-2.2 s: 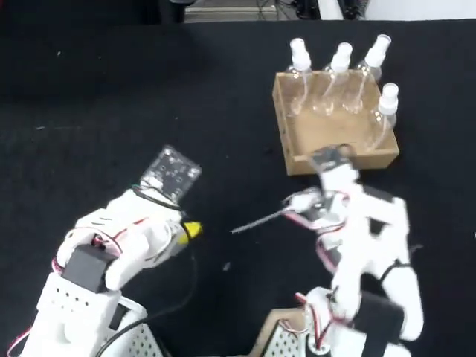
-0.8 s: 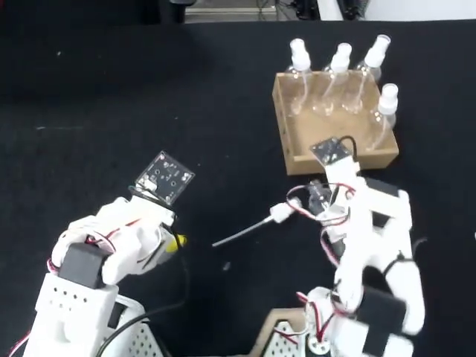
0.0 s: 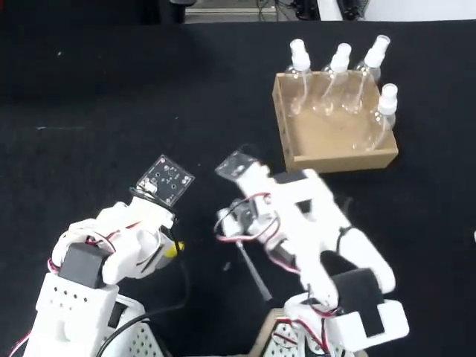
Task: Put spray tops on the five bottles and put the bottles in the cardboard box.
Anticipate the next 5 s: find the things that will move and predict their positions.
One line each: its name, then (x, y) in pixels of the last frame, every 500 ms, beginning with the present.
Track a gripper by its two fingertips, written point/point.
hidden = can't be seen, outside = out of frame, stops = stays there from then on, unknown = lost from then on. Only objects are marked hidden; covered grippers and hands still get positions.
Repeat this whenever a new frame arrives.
white spray top with tube: (242, 248) (226, 252) (216, 255) (216, 255) (208, 252) (187, 243) (169, 237) (168, 239) (169, 239) (170, 237) (143, 173)
clear plastic bottle: (254, 222) (311, 200) (352, 192) (357, 202) (355, 209) (355, 218) (358, 226) (367, 231) hidden (364, 230) (292, 147)
left gripper: (178, 241)/(184, 245) (182, 231)/(209, 238) (191, 227)/(231, 236) (201, 230)/(241, 234) (200, 229)/(233, 229) (191, 226)/(210, 229) (183, 225)/(192, 230) (182, 228)/(191, 234) (182, 228)/(192, 234) (183, 225)/(193, 231) (156, 156)/(167, 161)
right gripper: (245, 234)/(268, 216) (300, 210)/(326, 198) (339, 199)/(367, 193) (343, 208)/(372, 203) (341, 216)/(370, 211) (341, 223)/(370, 220) (344, 230)/(372, 230) (354, 235)/(382, 236) (355, 238)/(383, 238) (351, 236)/(379, 228) (274, 146)/(308, 137)

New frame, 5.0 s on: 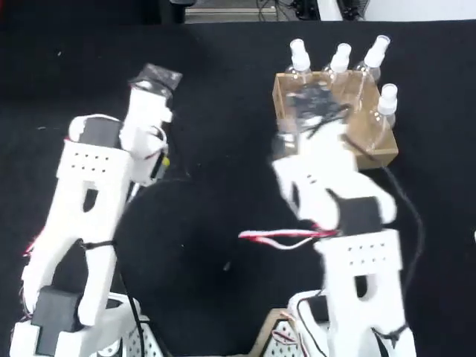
white spray top with tube: (143, 173) (123, 117) (158, 80) (196, 56) (203, 62) (209, 85) (219, 115) (264, 110) (327, 87) (343, 80) (328, 84)
clear plastic bottle: (292, 147) (235, 140) (224, 141) (225, 144) (225, 144) (225, 144) (225, 144) (264, 135) (320, 114) (336, 106) (325, 108)
left gripper: (156, 156)/(167, 161) (122, 81)/(136, 81) (143, 44)/(166, 42) (172, 24)/(203, 22) (183, 27)/(211, 26) (190, 46)/(225, 47) (196, 66)/(245, 70) (165, 90)/(213, 91) (153, 133)/(193, 133) (157, 155)/(193, 155) (157, 158)/(193, 158)
right gripper: (274, 146)/(308, 137) (214, 140)/(252, 128) (202, 140)/(241, 128) (202, 142)/(242, 130) (202, 142)/(242, 130) (202, 142)/(242, 130) (202, 142)/(242, 130) (242, 125)/(284, 120) (300, 99)/(341, 103) (316, 91)/(356, 95) (305, 91)/(344, 92)

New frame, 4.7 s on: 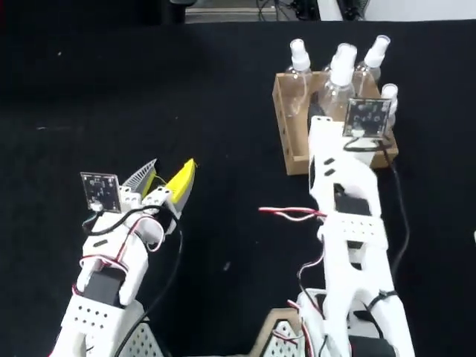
white spray top with tube: (339, 83) (321, 85) (314, 98) (314, 103) (313, 109) (316, 113) (320, 119) stops
clear plastic bottle: (334, 107) (318, 109) (311, 120) (311, 124) (310, 127) (312, 131) (314, 135) stops
left gripper: (157, 158)/(193, 158) (157, 158)/(193, 158) (157, 158)/(193, 158) (157, 158)/(193, 158) (157, 158)/(193, 158) (157, 158)/(193, 158) (157, 158)/(193, 158) (157, 158)/(193, 158) (157, 158)/(184, 158) (157, 158)/(170, 158) (146, 173)/(153, 173)
right gripper: (314, 93)/(354, 95) (299, 90)/(338, 90) (294, 103)/(331, 103) (293, 108)/(331, 108) (293, 113)/(330, 113) (295, 118)/(333, 117) (298, 120)/(336, 119) (300, 117)/(340, 117) (306, 118)/(350, 118) (314, 123)/(363, 124) (298, 171)/(338, 170)

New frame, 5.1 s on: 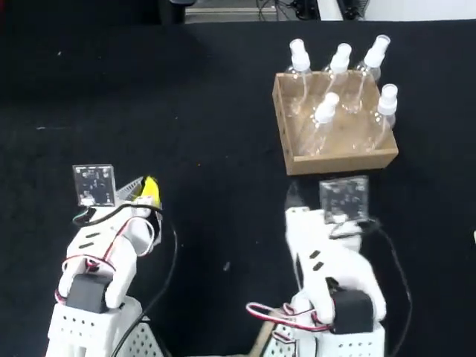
left gripper: (144, 177)/(150, 177) (142, 200)/(150, 202) (148, 220)/(174, 223) (144, 223)/(200, 228) (139, 228)/(192, 234) (136, 235)/(167, 239) (134, 242)/(142, 243) (135, 240)/(146, 241) (136, 239)/(151, 239) (137, 241)/(149, 242) (137, 243)/(146, 245)
right gripper: (294, 182)/(331, 181) (278, 222)/(289, 218) (278, 222)/(288, 219) (278, 222)/(288, 219) (286, 223)/(296, 220) (307, 223)/(316, 222) (327, 223)/(335, 224) (327, 229)/(335, 230) (326, 235)/(334, 236) stops

